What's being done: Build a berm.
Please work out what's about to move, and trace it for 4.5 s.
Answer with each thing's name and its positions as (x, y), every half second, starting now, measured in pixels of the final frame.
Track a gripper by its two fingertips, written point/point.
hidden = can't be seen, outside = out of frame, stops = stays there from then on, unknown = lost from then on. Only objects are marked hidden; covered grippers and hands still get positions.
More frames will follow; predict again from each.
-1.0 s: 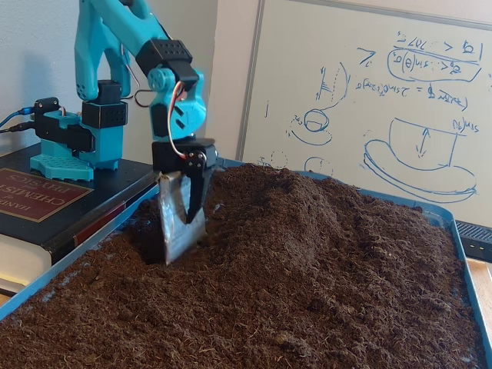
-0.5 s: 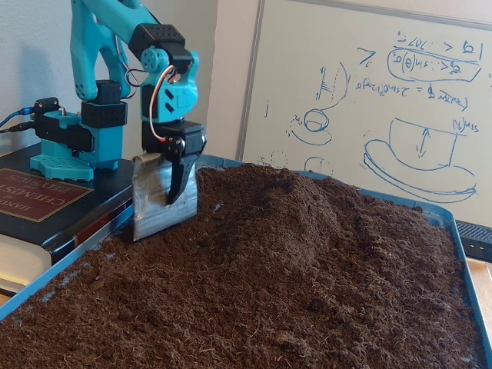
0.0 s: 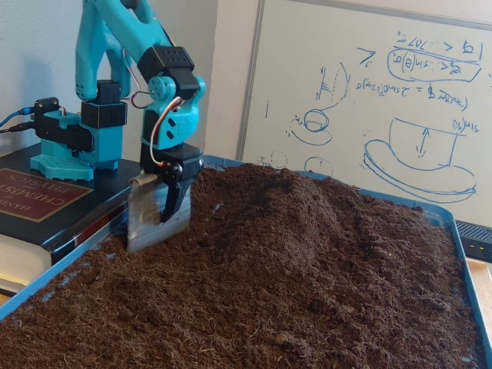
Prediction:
flat metal scoop: (158, 212) (190, 219) (213, 219) (235, 196) (261, 152) (262, 116) (228, 107) (197, 106) (182, 134) (167, 162)
black robot gripper: (163, 222)/(156, 217) (195, 229)/(187, 224) (219, 227)/(210, 224) (243, 202)/(234, 200) (272, 159)/(264, 159) (278, 125)/(269, 126) (241, 117)/(233, 117) (209, 115)/(201, 115) (193, 142)/(185, 142) (178, 168)/(170, 168)

